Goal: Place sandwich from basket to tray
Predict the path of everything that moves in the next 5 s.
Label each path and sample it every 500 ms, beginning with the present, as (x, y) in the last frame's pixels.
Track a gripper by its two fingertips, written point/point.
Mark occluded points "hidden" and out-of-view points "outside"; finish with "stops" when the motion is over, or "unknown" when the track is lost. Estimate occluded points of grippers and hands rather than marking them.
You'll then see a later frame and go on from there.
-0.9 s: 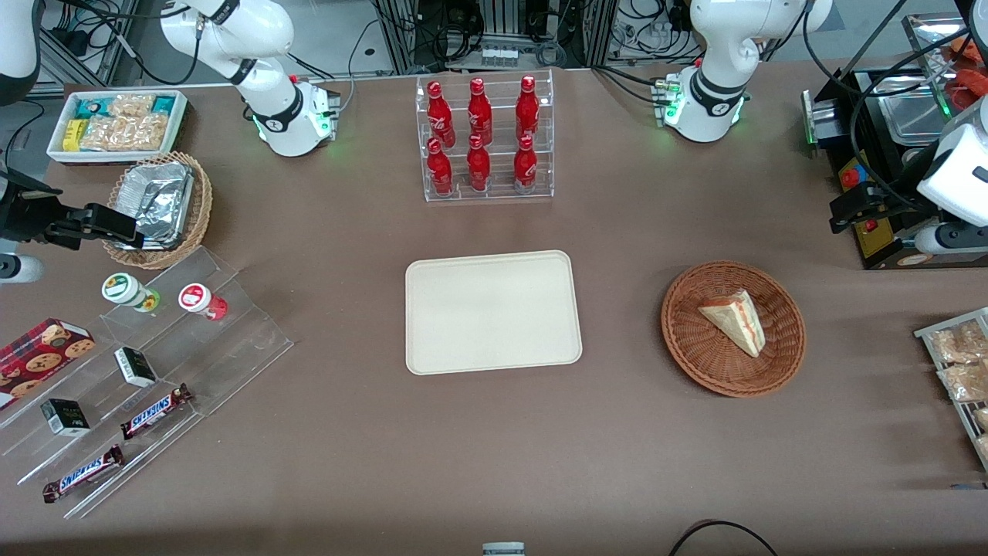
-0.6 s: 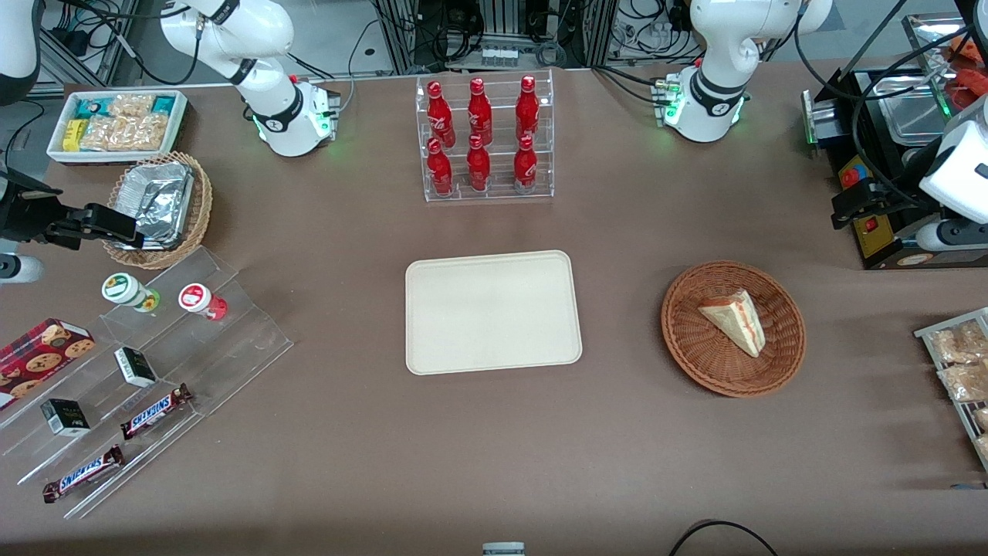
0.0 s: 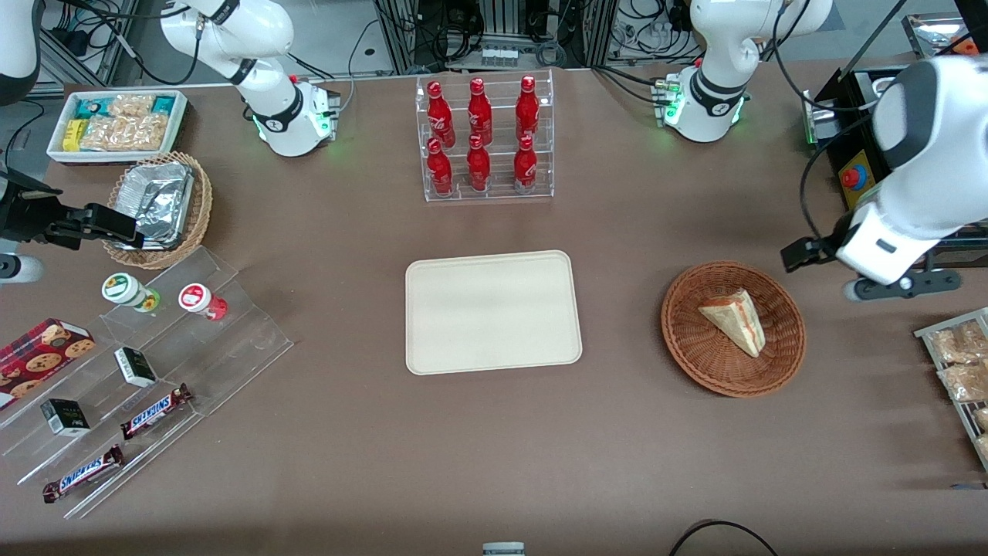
triangular sandwich: (736, 320) (736, 320) (736, 320) (736, 320) (738, 321) (671, 321) (602, 320) (532, 320) (498, 322) (485, 319) (485, 310)
gripper: (790, 267)/(846, 260) (745, 303)/(787, 284) (727, 315)/(761, 292) (722, 321)/(754, 298) (729, 315)/(742, 306) (737, 294)/(745, 290) (604, 268)/(612, 267) (527, 285)/(535, 284) (493, 296)/(501, 296) (481, 297)/(488, 298) (482, 292)/(491, 293)

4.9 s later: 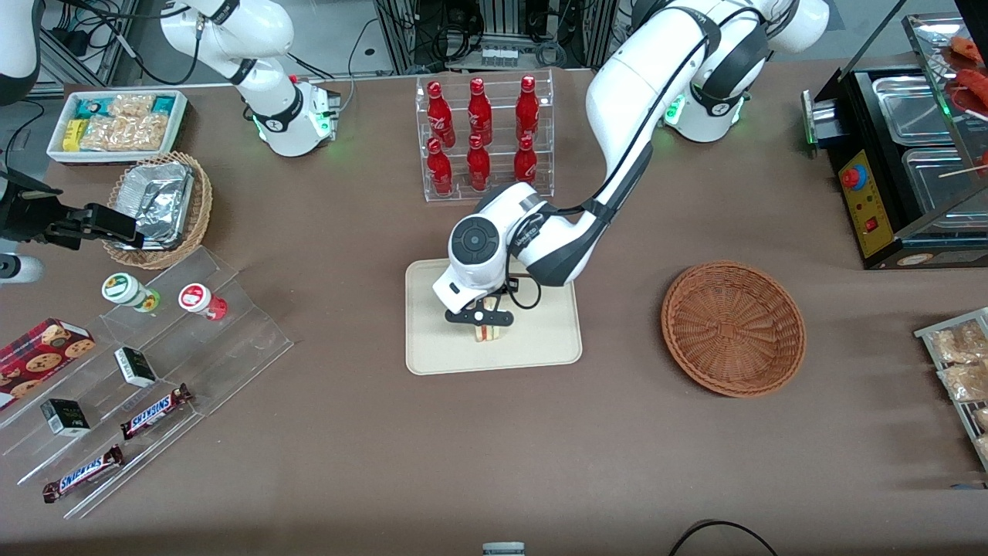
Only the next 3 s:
gripper: (484, 293)/(490, 293) (473, 290)/(506, 292) (541, 263)/(597, 257) (685, 243)/(745, 235) (761, 233)/(821, 230) (771, 223)/(831, 221) (780, 241)/(841, 239)

